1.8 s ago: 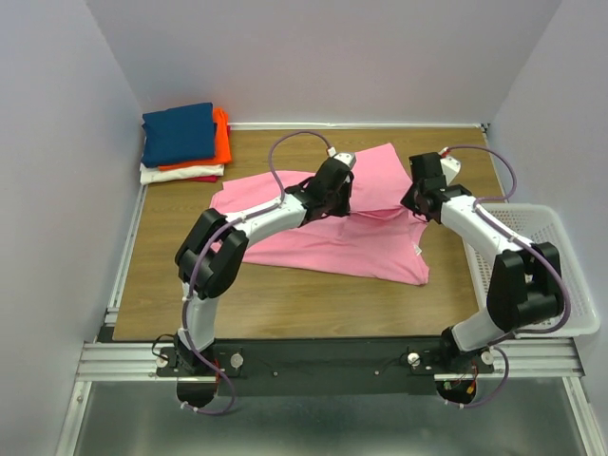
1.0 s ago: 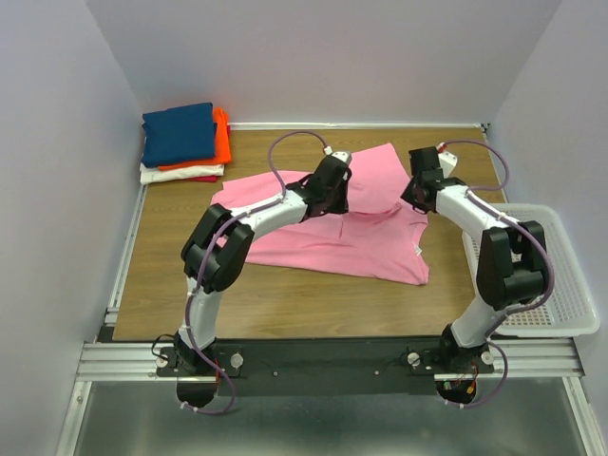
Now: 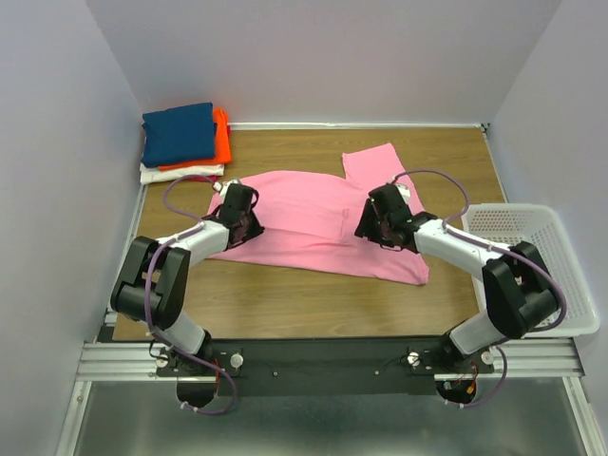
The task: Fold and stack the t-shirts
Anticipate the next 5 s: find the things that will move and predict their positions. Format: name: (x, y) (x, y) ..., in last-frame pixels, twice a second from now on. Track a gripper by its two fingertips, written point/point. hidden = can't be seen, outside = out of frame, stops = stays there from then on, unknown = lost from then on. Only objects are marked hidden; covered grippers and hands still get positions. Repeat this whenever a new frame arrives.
robot's left gripper: (257, 230)/(260, 229) (245, 229)/(247, 227) (243, 244)/(245, 242) (239, 254)/(241, 253) (212, 240)/(215, 237) (202, 237)/(209, 229) (192, 248)/(201, 238) (196, 259)/(204, 251) (203, 253)/(203, 253) (206, 254)/(206, 254) (211, 253)/(211, 253)
robot's right gripper: (357, 232)/(375, 238) (364, 250)/(381, 257) (371, 260)/(389, 269) (385, 264)/(402, 276) (383, 253)/(400, 264) (379, 237)/(396, 245) (379, 238)/(397, 246) (383, 247)/(400, 257) (385, 254)/(401, 264) (394, 266)/(410, 279) (405, 274)/(417, 286)

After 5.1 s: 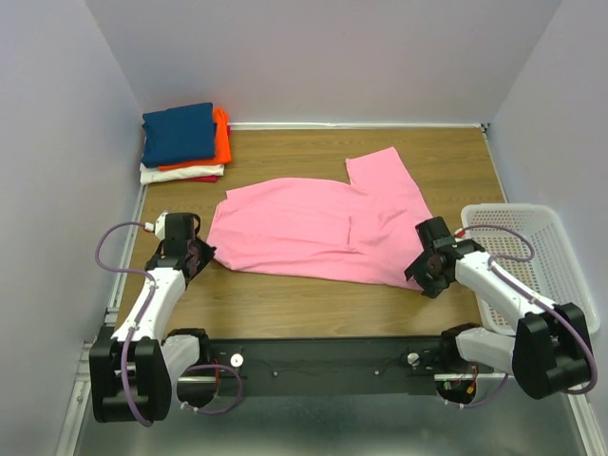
robot's left gripper: (211, 252)/(211, 252) (208, 250)/(213, 244) (205, 220)/(214, 211) (214, 188)/(220, 185) (226, 191)/(231, 189) (227, 189)/(227, 189) (224, 175)/(224, 175) (222, 166)/(224, 165) (223, 162)/(229, 159) (231, 173)/(237, 171) (227, 174)/(234, 172)
robot's right gripper: (410, 280)/(422, 291) (417, 270)/(430, 281) (385, 247)/(396, 254) (349, 234)/(362, 237) (351, 233)/(363, 236) (352, 235)/(364, 238) (354, 235)/(367, 238) (355, 224)/(372, 229) (372, 176)/(390, 184) (391, 161)/(408, 169) (394, 162)/(411, 170)

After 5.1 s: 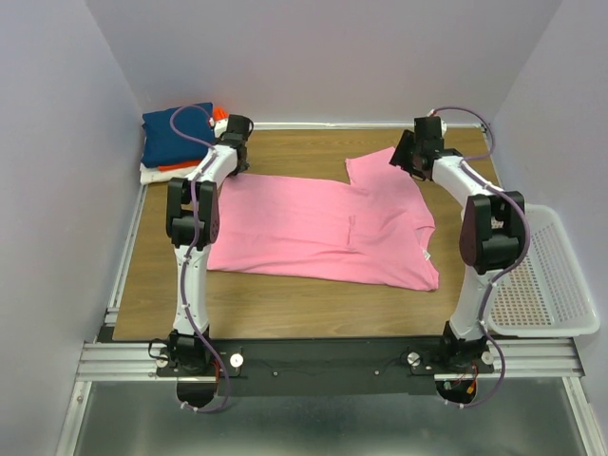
pink t-shirt: (328, 225) (328, 225) (328, 225) (328, 225) (328, 225) (327, 224) (324, 224) (320, 228) (319, 232) (318, 237) (318, 239)
robot's left gripper: (227, 175)/(233, 172) (229, 174)/(229, 174) (230, 173)/(230, 173) (233, 174)/(233, 174) (235, 174)/(235, 174) (232, 171)/(232, 171) (226, 170)/(226, 170) (218, 172)/(218, 172) (215, 181)/(215, 181) (216, 195)/(216, 195) (214, 198)/(214, 198)
robot's right gripper: (393, 163)/(410, 170) (391, 164)/(408, 170) (390, 160)/(407, 166) (394, 159)/(405, 164) (394, 162)/(394, 162) (399, 161)/(399, 161) (409, 156)/(409, 156) (417, 179)/(417, 179) (423, 191)/(423, 191) (423, 209)/(423, 209) (422, 222)/(422, 222)

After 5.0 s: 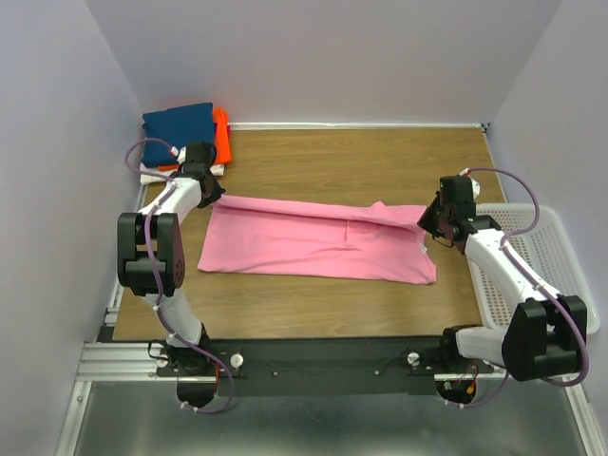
robot's left gripper: (214, 198)/(214, 198) (213, 209)/(213, 209) (214, 211)/(216, 210) (213, 199)/(219, 195) (224, 196)/(230, 193) (229, 194)/(234, 191) (230, 194)/(235, 191) (231, 195)/(236, 193) (237, 196)/(242, 194) (238, 196)/(244, 194) (269, 204)/(275, 203)
robot's right gripper: (422, 222)/(422, 222) (418, 240)/(418, 240) (413, 242)/(420, 247) (406, 222)/(416, 229) (374, 200)/(385, 204) (373, 206)/(379, 207) (376, 208)/(376, 208) (369, 229)/(369, 229) (357, 245)/(357, 245) (349, 246)/(356, 248) (383, 224)/(395, 229)

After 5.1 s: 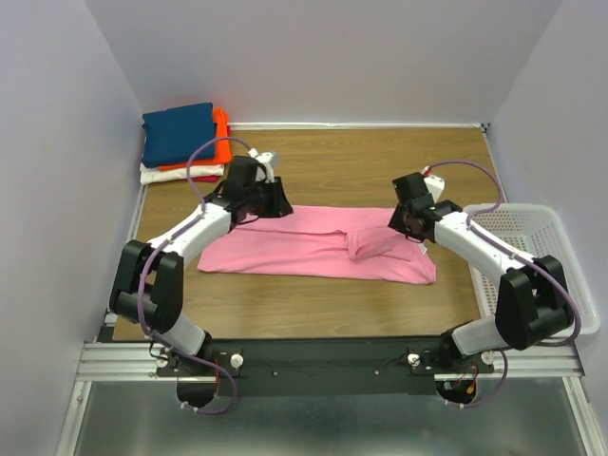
robot's left gripper: (285, 209)/(291, 209) (332, 234)/(338, 236) (343, 242)/(350, 245) (358, 244)/(366, 249) (356, 246)/(364, 250) (359, 250)/(360, 251) (355, 254)/(355, 254) (347, 255)/(347, 255) (342, 254)/(342, 254) (345, 254)/(348, 257) (348, 256)/(350, 258)
robot's right gripper: (395, 225)/(406, 229) (403, 235)/(412, 238) (408, 244)/(408, 244) (408, 237)/(411, 239) (413, 230)/(417, 232) (413, 230)/(417, 232) (413, 230)/(418, 232) (414, 233)/(418, 235) (408, 236)/(416, 239) (392, 231)/(405, 236) (389, 232)/(393, 233)

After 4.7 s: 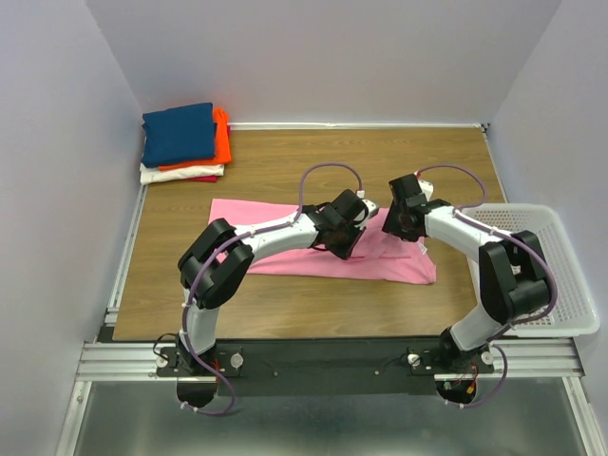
robot's right gripper: (388, 230)/(401, 235) (392, 235)/(392, 235) (396, 236)/(396, 236) (388, 238)/(398, 243) (388, 239)/(390, 239) (395, 241)/(395, 241) (396, 262)/(396, 262) (398, 275)/(401, 278) (398, 252)/(406, 256) (387, 253)/(397, 256) (393, 258)/(393, 258)

